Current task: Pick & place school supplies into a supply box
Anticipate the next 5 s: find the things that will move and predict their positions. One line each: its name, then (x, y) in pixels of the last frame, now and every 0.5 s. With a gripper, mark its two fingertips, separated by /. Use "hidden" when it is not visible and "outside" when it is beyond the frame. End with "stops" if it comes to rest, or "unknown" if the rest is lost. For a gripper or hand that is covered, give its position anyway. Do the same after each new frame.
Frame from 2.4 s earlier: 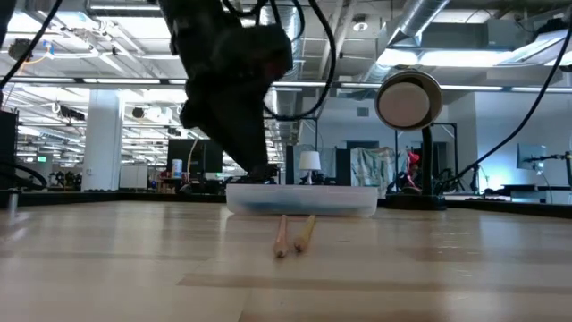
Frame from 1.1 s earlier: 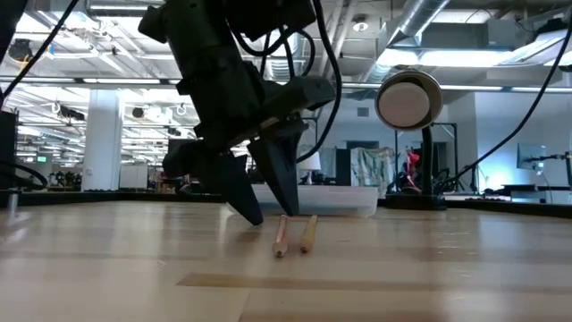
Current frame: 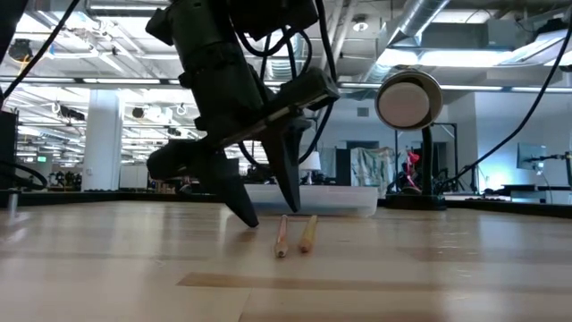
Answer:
orange pencil: (282, 236) (282, 236) (282, 236) (272, 237) (238, 233) (192, 227) (182, 226) (182, 226) (185, 226) stops
robot's left gripper: (239, 234)/(279, 222) (230, 237)/(272, 225) (248, 234)/(291, 224) (230, 240)/(272, 235) (208, 232)/(245, 232) (214, 232)/(252, 231) (175, 225)/(191, 236) (191, 225)/(203, 236) (198, 227)/(209, 237) (208, 231)/(214, 236) (195, 233)/(195, 234)
robot's right gripper: outside outside outside outside outside outside outside outside (455, 1)/(457, 19) (421, 8)/(424, 25) (417, 4)/(421, 21)

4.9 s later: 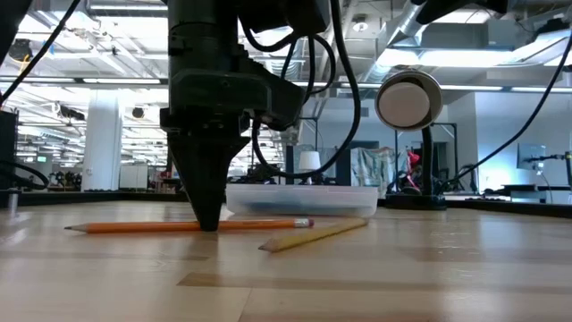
orange pencil: (189, 225) (186, 219) (183, 213) (183, 212) (183, 212) (183, 212) (183, 212) (183, 212) (183, 212) (175, 213) (165, 214)
yellow pencil: (314, 235) (308, 234) (303, 234) stops
robot's left gripper: (200, 234)/(200, 234) (179, 233)/(179, 233) (185, 186)/(185, 186) (189, 149)/(189, 149) (217, 114)/(214, 112) (191, 168)/(180, 163) (210, 195)/(203, 194) (186, 215)/(179, 218) (176, 218)/(169, 221) (158, 221)/(155, 223) (146, 224)/(145, 225)
robot's right gripper: (417, 5)/(421, 22) outside/(433, 8) outside outside outside (455, 6)/(457, 29) (444, 14)/(448, 35) (427, 23)/(434, 42) (418, 38)/(426, 55) stops

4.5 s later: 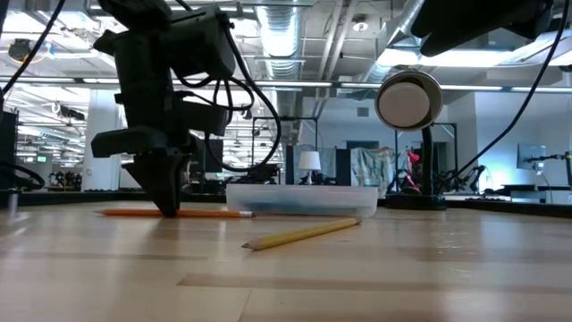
orange pencil: (175, 213) (165, 214) (162, 212) (229, 158) (271, 140) (282, 154) (287, 175) (292, 194) stops
robot's left gripper: (158, 221)/(155, 223) (146, 224)/(145, 225) (160, 215)/(160, 215) (212, 171)/(211, 171) (269, 145)/(269, 145) (288, 154)/(289, 154) (287, 169)/(289, 169) (295, 147)/(302, 143) (283, 30)/(289, 16) outside outside
robot's right gripper: (418, 37)/(425, 54) (418, 37)/(424, 53) (422, 37)/(428, 55) (424, 36)/(430, 54) (420, 29)/(427, 49) (402, 23)/(410, 44) (399, 4)/(407, 30) (387, 17)/(394, 38) (336, 47)/(338, 61) (339, 61)/(332, 74) (360, 123)/(343, 128)

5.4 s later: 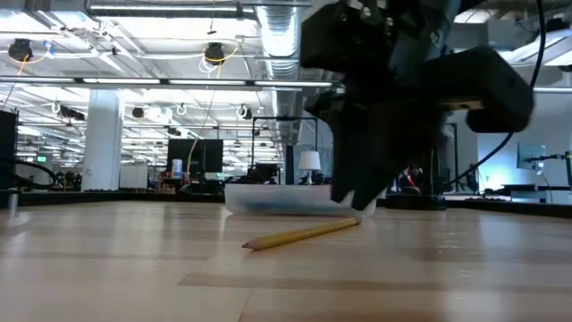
yellow pencil: (302, 233) (302, 233) (302, 233) (302, 233) (303, 233) (309, 232) (311, 229) (318, 228) (324, 227) (325, 227) (332, 227)
robot's right gripper: (360, 208)/(342, 202) (338, 203)/(322, 197) (354, 218)/(335, 213) (350, 218)/(332, 212) (357, 235)/(338, 229) (377, 246)/(366, 242) (391, 240)/(386, 238) (391, 234)/(389, 233) (370, 231)/(366, 230) (358, 234)/(355, 233) (383, 248)/(380, 246)

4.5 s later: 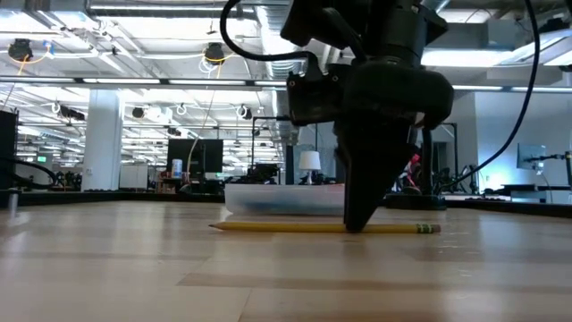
yellow pencil: (325, 227) (332, 227) (343, 227) (370, 229) (373, 224) (345, 199) (308, 165) (308, 169) (311, 182) (310, 186) (309, 187)
robot's right gripper: (361, 236)/(358, 235) (383, 248)/(381, 246) (391, 249)/(391, 249) (432, 256)/(432, 256) (428, 237)/(428, 237) (377, 200)/(377, 200) (327, 163)/(327, 163) (321, 165)/(321, 165) (323, 168)/(324, 169) (307, 165)/(311, 164) (303, 165)/(309, 166)

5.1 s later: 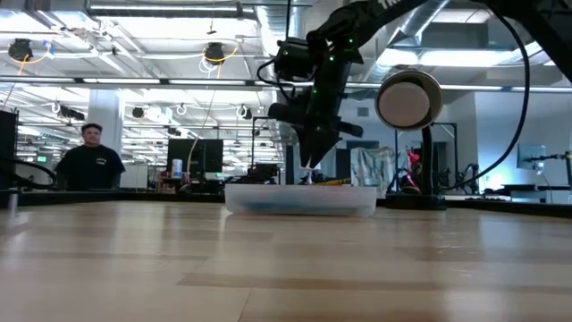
translucent supply box with pink lid: (300, 199) (301, 199) (301, 199) (301, 200) (302, 200) (309, 203) (316, 206) (330, 215) (336, 218) stops
robot's left gripper: outside outside outside outside outside outside outside outside outside (151, 21)/(152, 11) (168, 55)/(168, 53)
robot's right gripper: (303, 165)/(310, 166) (283, 179)/(286, 180) (285, 186)/(294, 188) (295, 189)/(304, 191) (291, 190)/(300, 191) (286, 190)/(296, 192) (279, 190)/(290, 192) (287, 191)/(294, 193) (258, 139)/(267, 142) (366, 80)/(377, 87) outside

